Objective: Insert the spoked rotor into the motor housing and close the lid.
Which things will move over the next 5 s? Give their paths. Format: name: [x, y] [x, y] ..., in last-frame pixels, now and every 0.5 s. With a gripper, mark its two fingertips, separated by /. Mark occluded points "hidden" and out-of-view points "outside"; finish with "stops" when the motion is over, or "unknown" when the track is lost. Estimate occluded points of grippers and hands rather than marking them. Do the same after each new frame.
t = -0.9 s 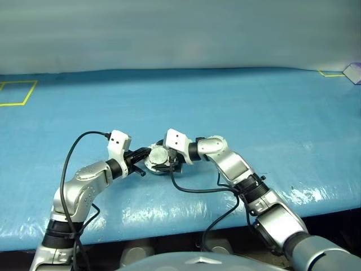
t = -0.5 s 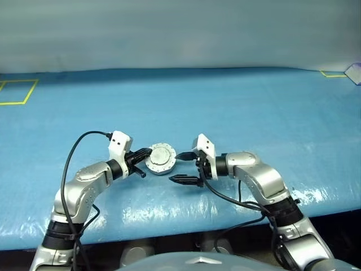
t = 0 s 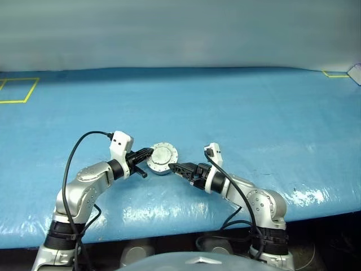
round silver motor housing with lid: [162, 159] [161, 159] [160, 158] [159, 158] [158, 158] [160, 151] [164, 137] [156, 132] [146, 145] [147, 151] [146, 144]
left gripper: [153, 150]/[151, 148] [152, 150]/[150, 149] [151, 150]/[149, 149] [150, 150]/[148, 149] [148, 151]/[146, 149] [144, 150]/[142, 153] [142, 145]/[140, 156] [143, 138]/[145, 154] [142, 136]/[146, 153] [140, 137]/[142, 150] [140, 131]/[141, 144]
right gripper: [168, 165]/[173, 168] [167, 163]/[171, 169] [164, 161]/[169, 169] [162, 159]/[166, 168] [163, 161]/[167, 169] [167, 155]/[170, 164] [171, 141]/[174, 150] [164, 138]/[167, 146] [154, 151]/[158, 159] [156, 155]/[159, 163] [160, 153]/[164, 160]

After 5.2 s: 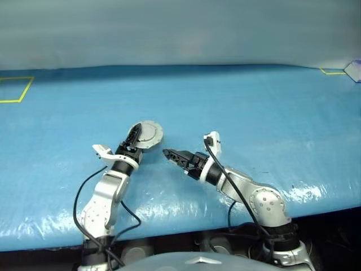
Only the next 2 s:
round silver motor housing with lid: [146, 136] [125, 108] [128, 108] [120, 114] [123, 113]
left gripper: [140, 123]/[141, 136] [120, 96]/[121, 108] [124, 97]/[124, 108] [115, 102]/[108, 110] [118, 145]/[98, 148]
right gripper: [163, 150]/[168, 157] [169, 172]/[188, 160] [170, 169]/[190, 160] [166, 168]/[185, 159] [176, 156]/[195, 149]

